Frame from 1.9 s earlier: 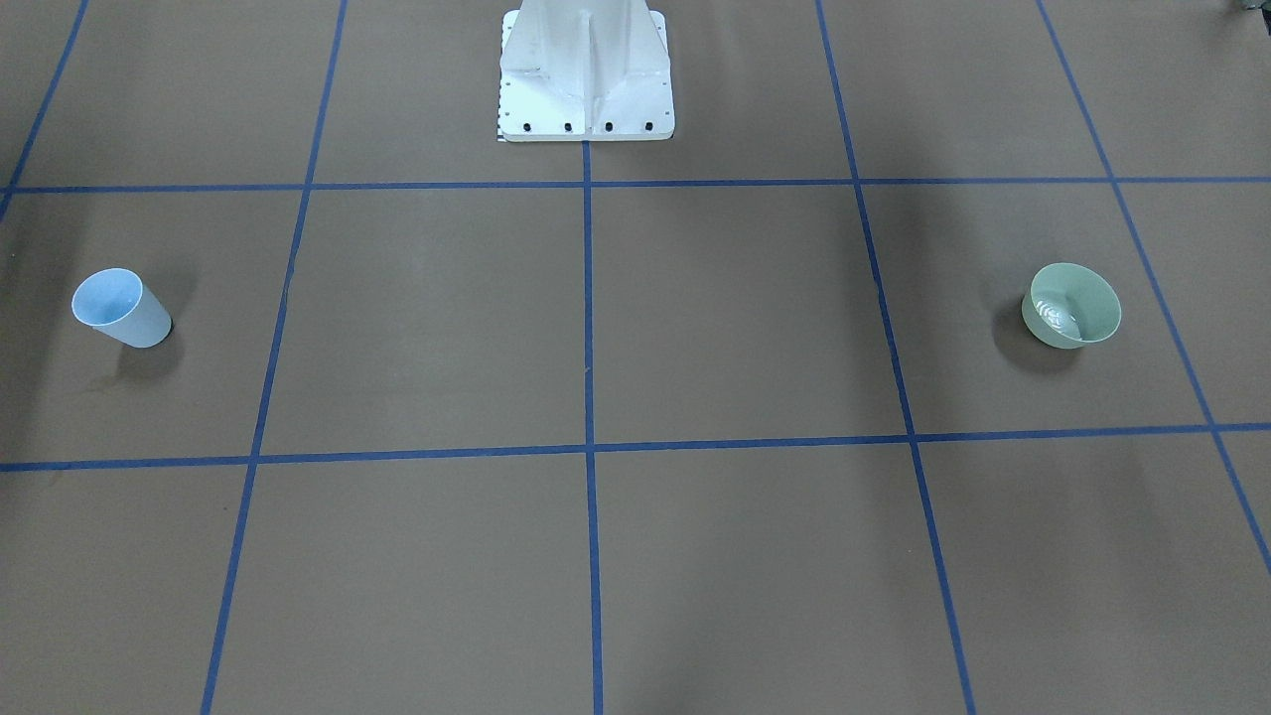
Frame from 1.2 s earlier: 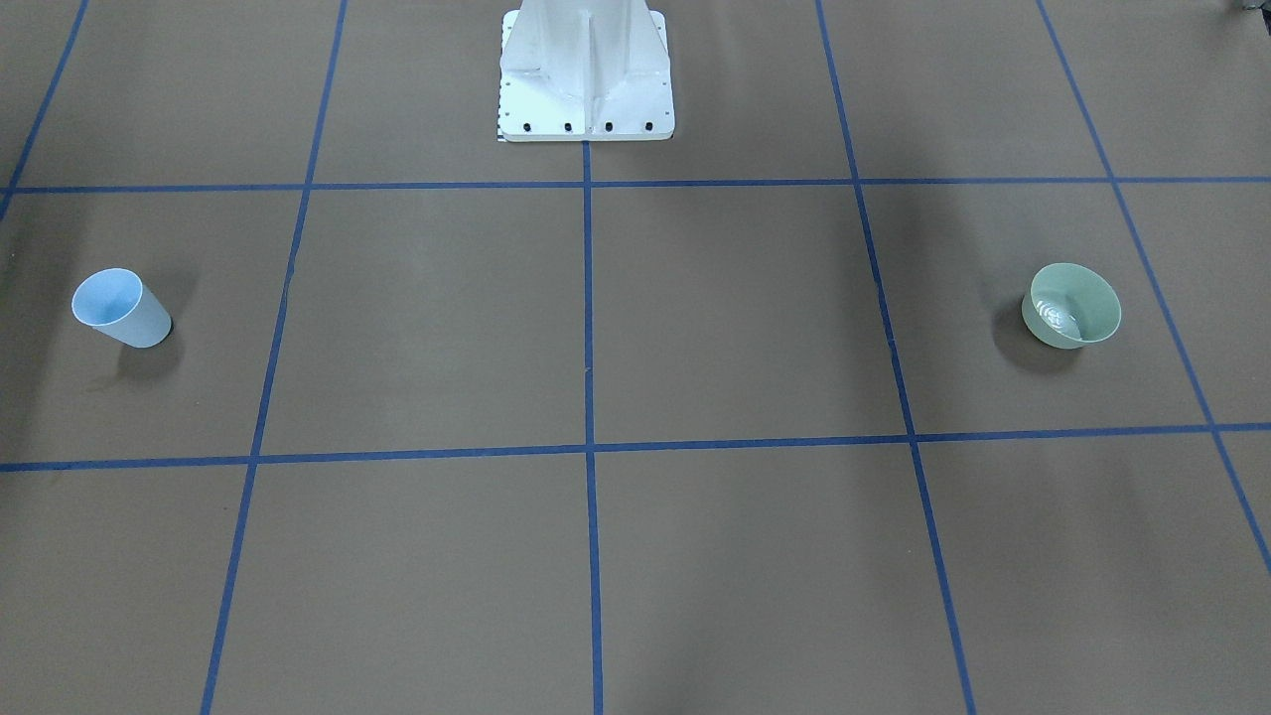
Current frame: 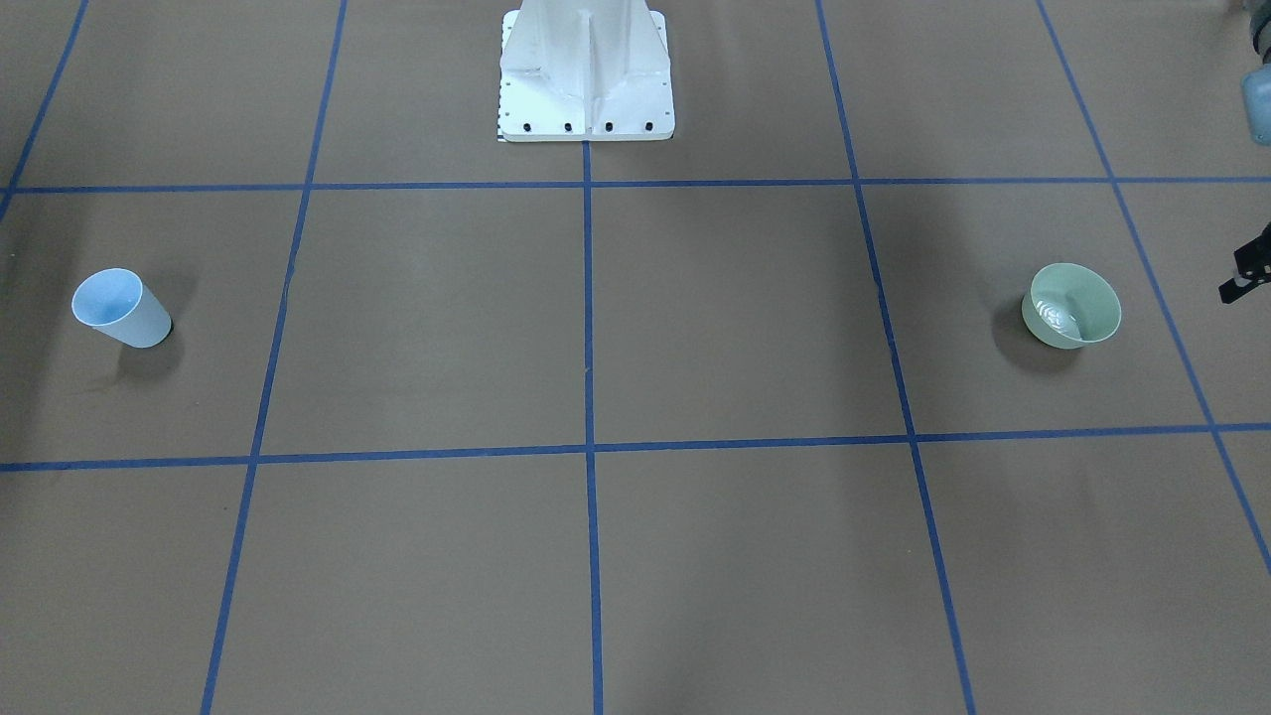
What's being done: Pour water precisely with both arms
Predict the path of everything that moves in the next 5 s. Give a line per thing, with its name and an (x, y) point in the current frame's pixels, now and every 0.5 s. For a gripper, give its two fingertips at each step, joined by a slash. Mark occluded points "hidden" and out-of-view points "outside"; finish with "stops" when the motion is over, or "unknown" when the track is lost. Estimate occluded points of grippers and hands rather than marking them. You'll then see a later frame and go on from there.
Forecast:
pale green bowl: (1070, 306) (1070, 306) (1066, 308) (1059, 310) (1051, 313) (1018, 319) (914, 324) (757, 324) (602, 324) (590, 327) (582, 330)
robot's left gripper: outside/(1227, 299) (1218, 318)/(1149, 302) (1173, 328)/(1107, 317) (1140, 331)/(1083, 320) (1103, 329)/(1097, 328) (1063, 317)/(1061, 316) (971, 341)/(969, 341) (788, 339)/(786, 339) (649, 319)/(647, 319) (626, 320)/(622, 320) (665, 314)/(599, 317)

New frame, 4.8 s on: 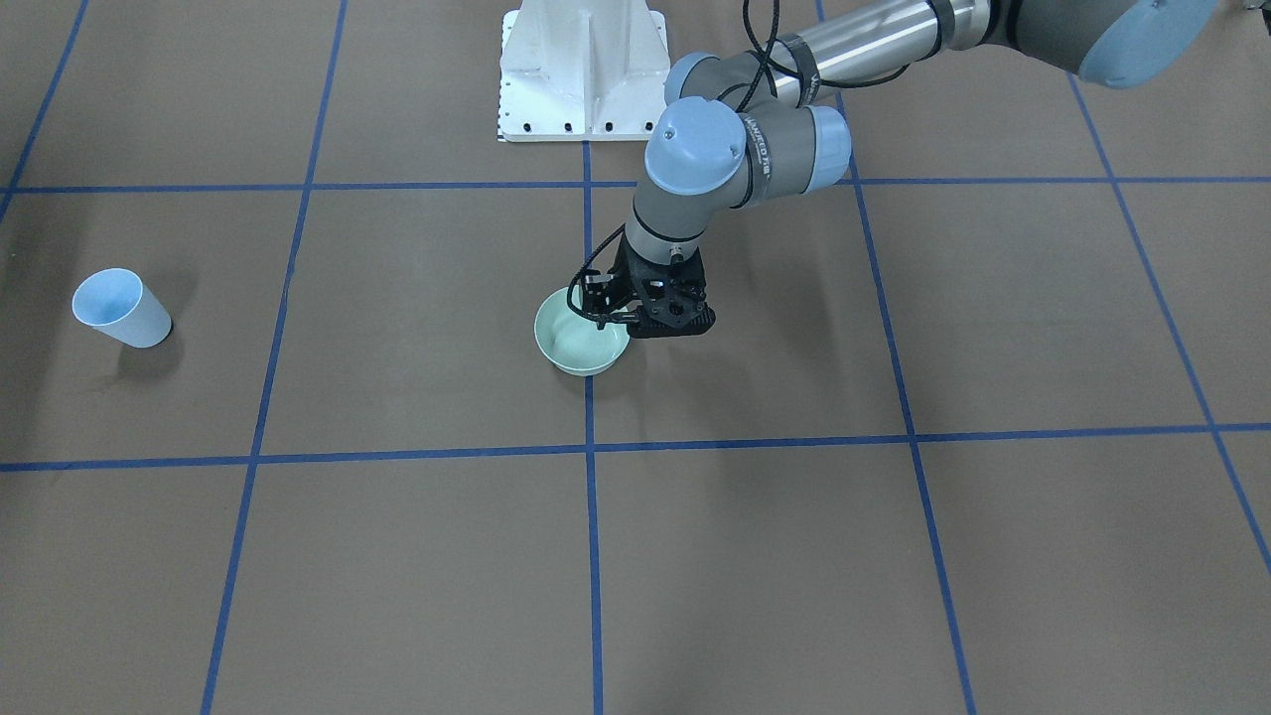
robot's left gripper: (647, 320)/(606, 321) (712, 283)/(637, 282) (910, 276)/(827, 263) (1194, 299)/(1099, 277) outside outside outside outside outside stops
robot's right gripper: outside outside outside outside (1, 272)/outside (93, 280)/(27, 239) (148, 273)/(93, 222) (157, 280)/(110, 226) (170, 302)/(129, 248) (159, 313)/(123, 258) (133, 325)/(101, 269)

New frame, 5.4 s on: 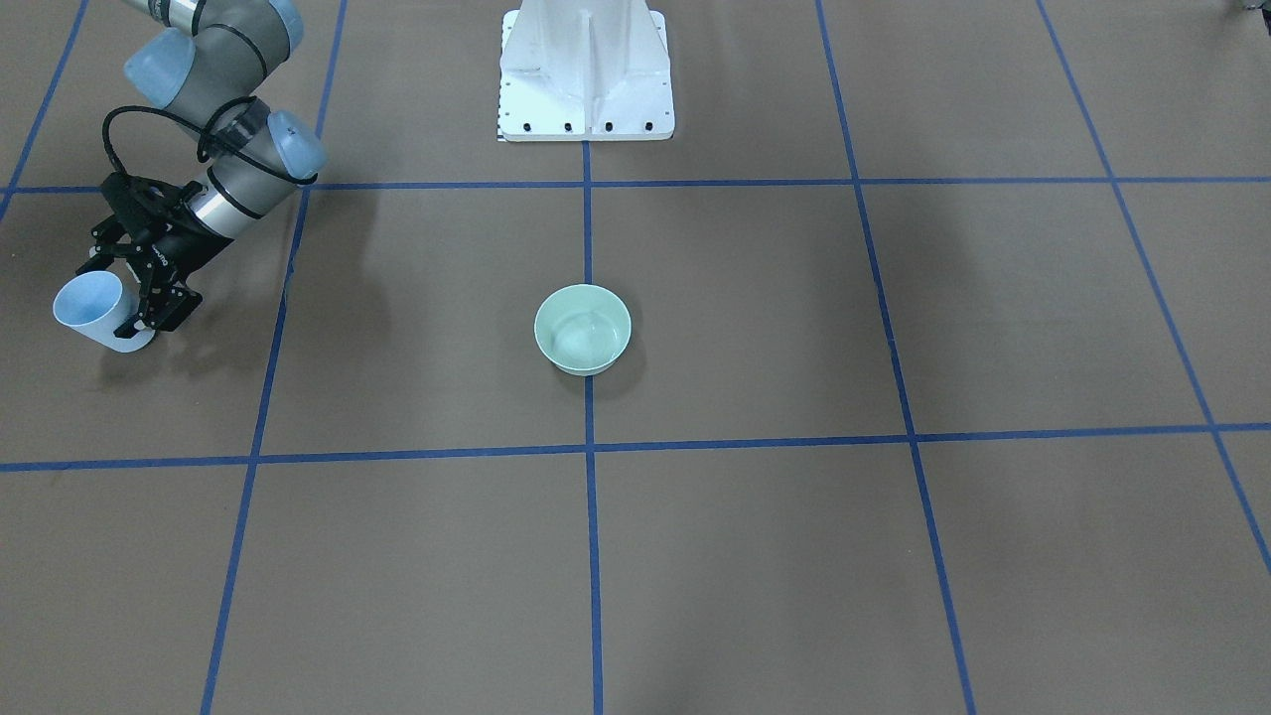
light blue cup: (103, 312) (102, 313) (87, 320) (64, 331) (69, 355) (87, 386) (117, 402) (162, 403) (238, 369) (309, 324) (368, 288)
robot's right gripper: (119, 332)/(87, 275) (115, 342)/(83, 285) (103, 348)/(75, 298) (78, 357)/(52, 311) (48, 387)/(18, 341) (77, 426)/(33, 388) (136, 437)/(83, 413) (188, 431)/(116, 422) (282, 394)/(210, 411) (351, 321)/(294, 362) (395, 281)/(357, 331)

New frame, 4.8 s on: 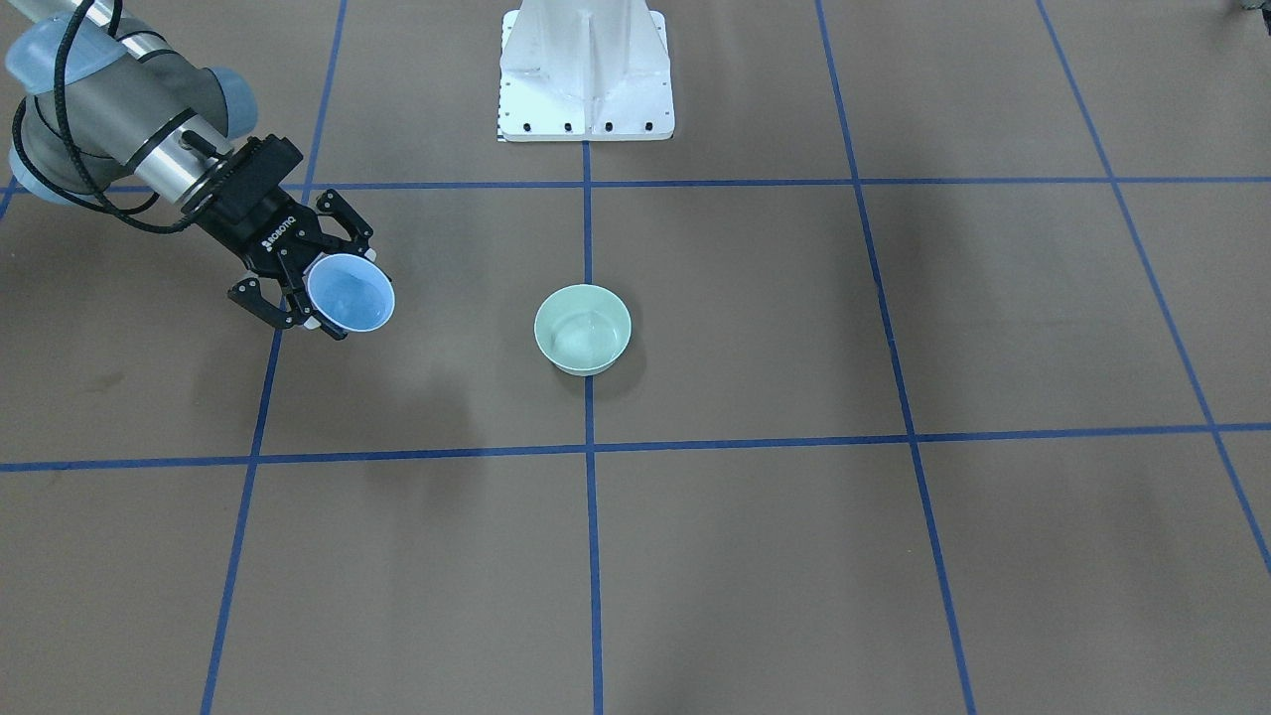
light blue cup: (347, 292) (404, 281) (460, 269) (499, 264) (522, 264) (544, 264) (548, 264) stops
robot's right gripper: (384, 294)/(340, 342) (411, 269)/(378, 320) (476, 261)/(448, 310) (537, 260)/(509, 306) (559, 259)/(531, 304) (556, 263)/(528, 306) stops

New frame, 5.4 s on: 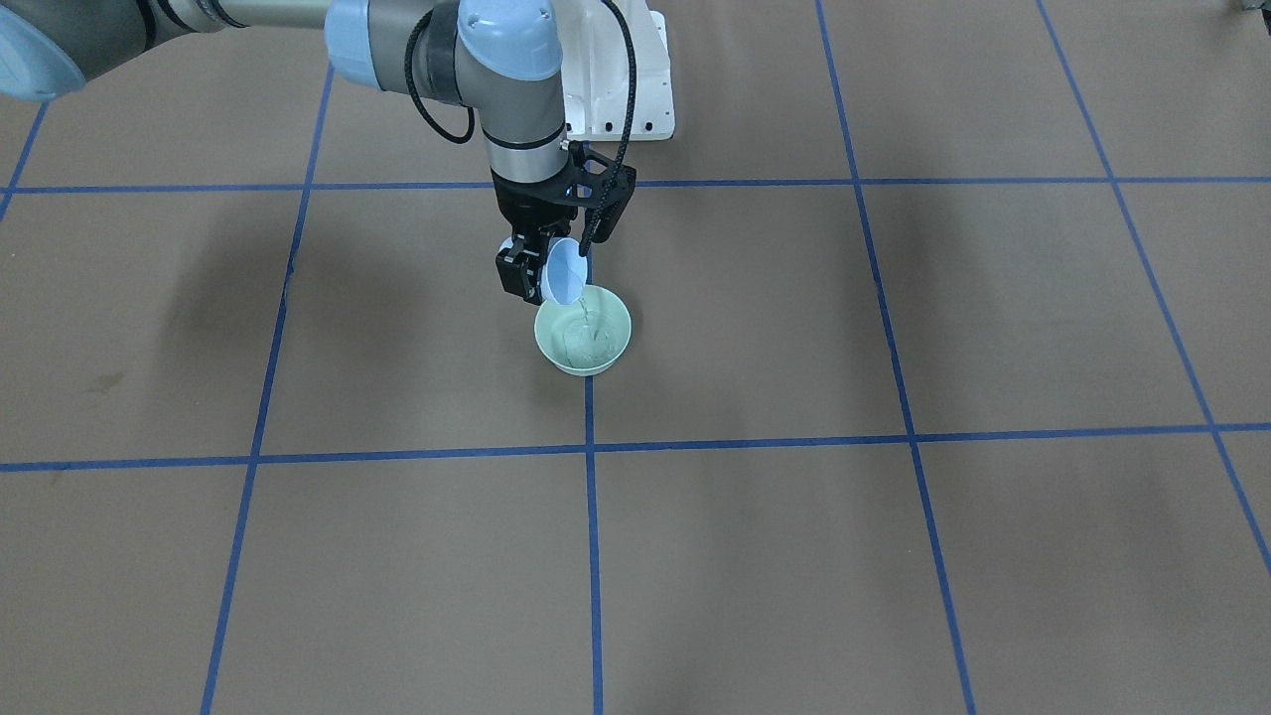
light blue cup: (554, 270) (560, 273) (566, 277) (562, 294) (533, 314) (468, 338) (375, 358) (254, 372) (134, 362) (68, 370) (46, 374)
robot's right gripper: (562, 267)/(536, 309) (565, 269)/(539, 310) (576, 275)/(547, 317) (596, 288)/(551, 325) (571, 332)/(511, 355) (522, 368)/(453, 376) (420, 396)/(351, 391) (283, 407)/(219, 391) (159, 394)/(99, 371) (74, 399)/(20, 378) (63, 401)/(7, 380)

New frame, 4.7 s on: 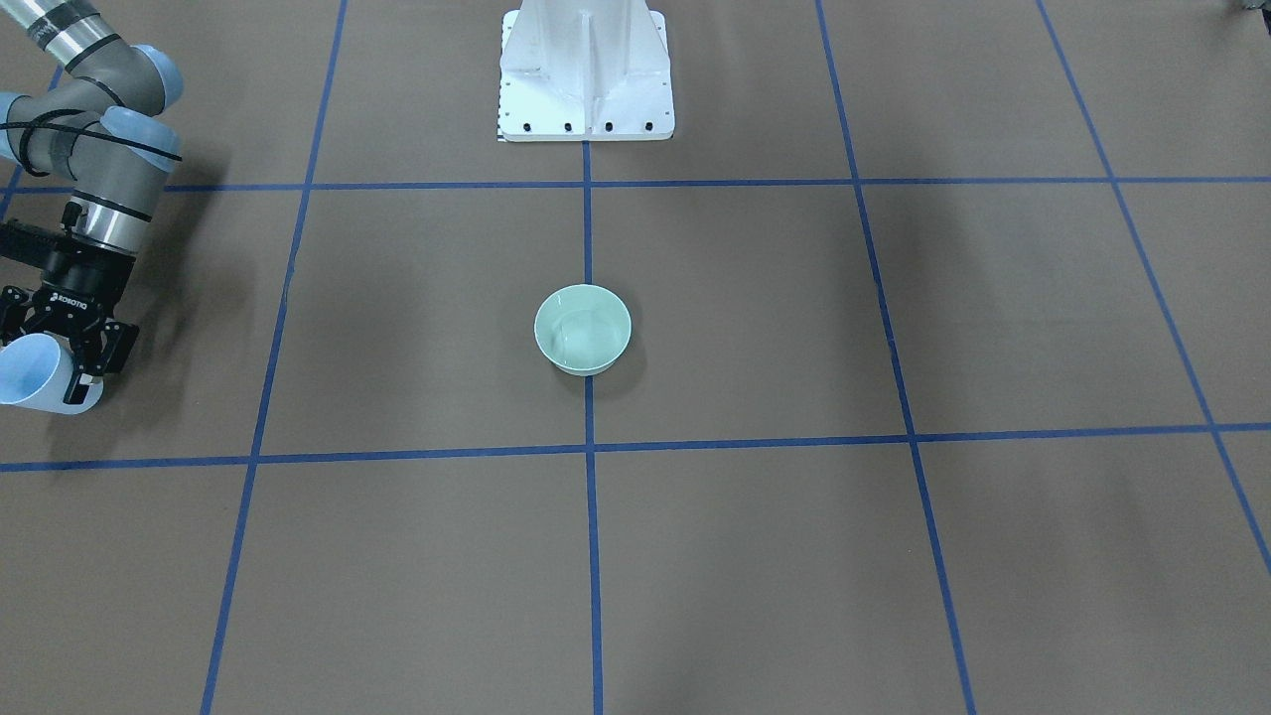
robot's right gripper: (64, 401)/(9, 380) (71, 400)/(7, 376) (81, 398)/(10, 372) (78, 385)/(7, 361) (79, 372)/(9, 351) (94, 363)/(25, 347) (83, 342)/(16, 331) (85, 326)/(15, 320) (82, 310)/(8, 308) (30, 319)/outside outside

